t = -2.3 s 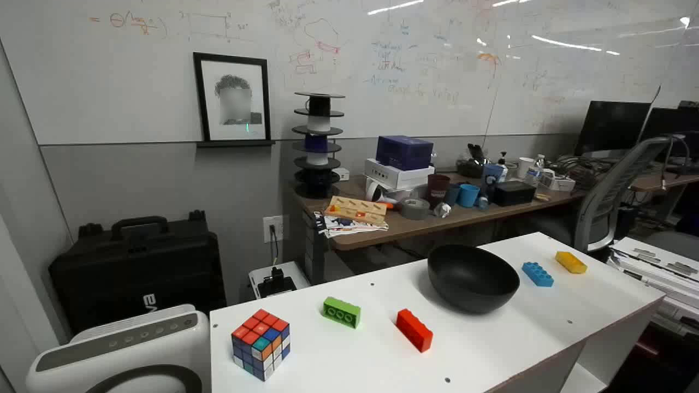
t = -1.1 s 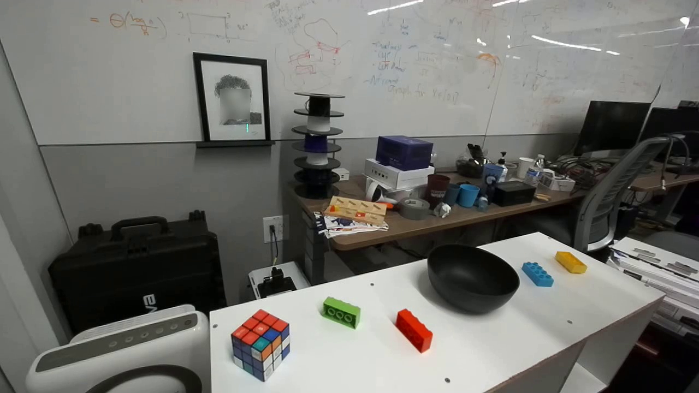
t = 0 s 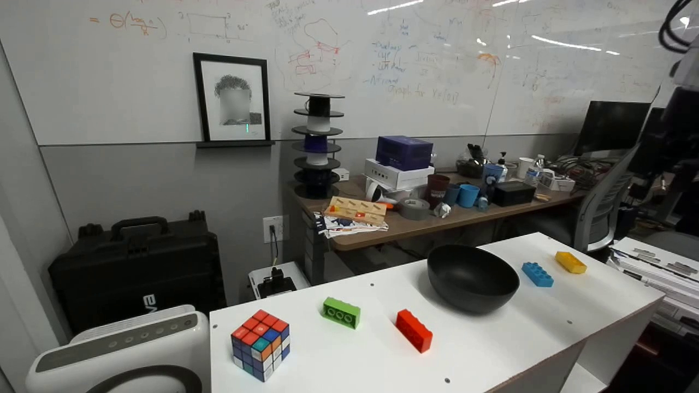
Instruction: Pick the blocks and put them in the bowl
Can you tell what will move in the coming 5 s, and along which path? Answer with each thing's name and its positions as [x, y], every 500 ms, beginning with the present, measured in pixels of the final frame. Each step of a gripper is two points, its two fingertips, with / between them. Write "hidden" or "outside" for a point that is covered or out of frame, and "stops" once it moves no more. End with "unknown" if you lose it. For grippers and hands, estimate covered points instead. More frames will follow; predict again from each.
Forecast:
blue toy block: [537, 274] [537, 274] [537, 274] [537, 274] [537, 274] [547, 273] [558, 266] [528, 242] [473, 268] [460, 283] [464, 285]
gripper: [679, 188]/[642, 196] [598, 221]/[564, 224] [576, 240]/[543, 242] [564, 261]/[534, 264] [557, 279]/[532, 283] [558, 281]/[548, 283] [572, 274]/[563, 278] [544, 248]/[537, 255] [510, 253]/[503, 264] [517, 223]/[502, 240] [590, 181]/[566, 187]

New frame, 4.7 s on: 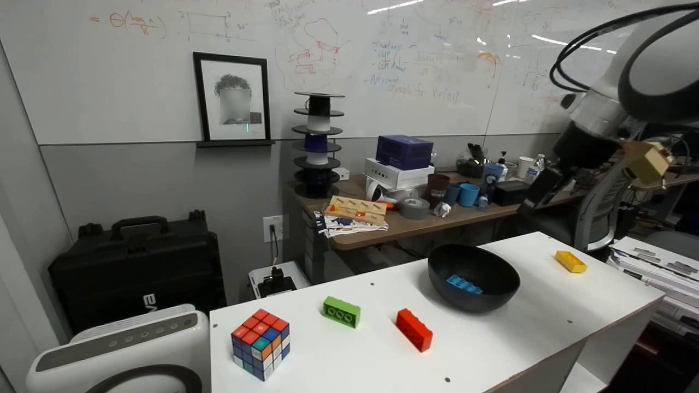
yellow toy block: [570, 262] [570, 262] [570, 262] [570, 262] [570, 262] [571, 262] [562, 257] [549, 232] [541, 214] [533, 212] [510, 241]
gripper: [539, 204]/[521, 216] [604, 181]/[577, 185] [612, 218]/[578, 217] [603, 242]/[567, 238] [598, 259]/[563, 255] [598, 271]/[573, 271] [579, 267]/[567, 268] [563, 246]/[553, 249] [555, 214]/[547, 218] [557, 226]/[553, 232] [529, 259]/[527, 267]

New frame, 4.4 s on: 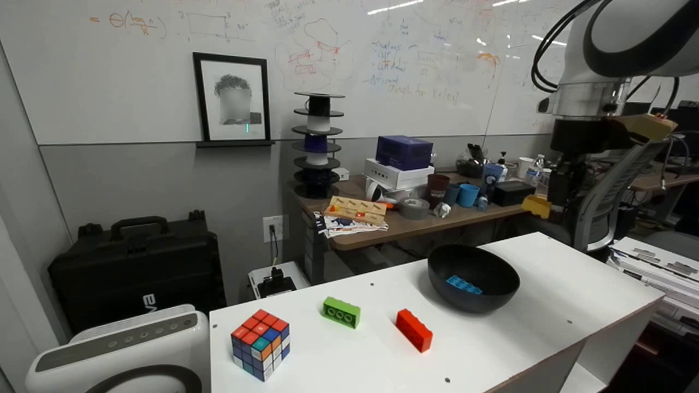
yellow toy block: [537, 206] [515, 235] [492, 264] [478, 285] stops
gripper: [560, 219]/[556, 224] [535, 254]/[533, 263] [515, 251]/[512, 269] [545, 205]/[538, 225] [548, 209]/[541, 229] [526, 215]/[522, 238] [456, 234]/[455, 267] [390, 252]/[396, 289] [364, 300]/[373, 335] [346, 306]/[352, 342] [337, 305]/[342, 333]

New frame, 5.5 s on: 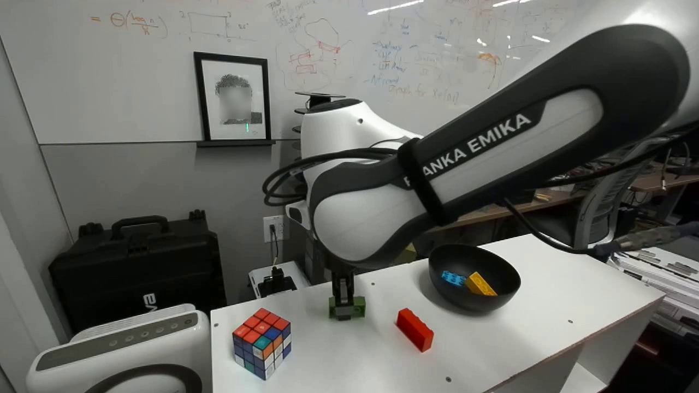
green toy block: [347, 308] [371, 260] [443, 234] [472, 272] [473, 277] stops
red toy block: [414, 330] [414, 330] [414, 330] [414, 330] [414, 330] [414, 330] [414, 330] [414, 330] [409, 331] [405, 332] [416, 307]
gripper: [343, 306]/[345, 317] [365, 258]/[364, 267] [442, 234]/[439, 242] [468, 243]/[463, 256] [434, 237]/[423, 264] [397, 259]/[373, 290] [422, 288]/[387, 308] [436, 310]/[400, 328] [431, 321]/[397, 339] [412, 328]/[399, 335] [403, 318]/[392, 322]

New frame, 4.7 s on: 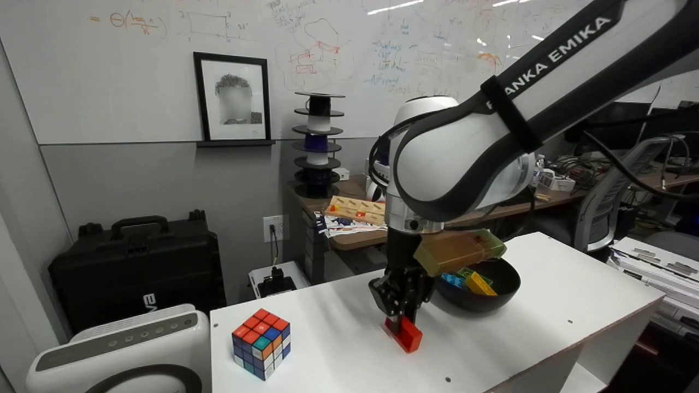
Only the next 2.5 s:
red toy block: [403, 332] [422, 294] [442, 257] [456, 243] [444, 270] [444, 270]
gripper: [408, 326]/[396, 331] [400, 297]/[388, 301] [436, 231]/[425, 232] [467, 234]/[449, 238] [472, 230]/[439, 243] [491, 207]/[472, 231]

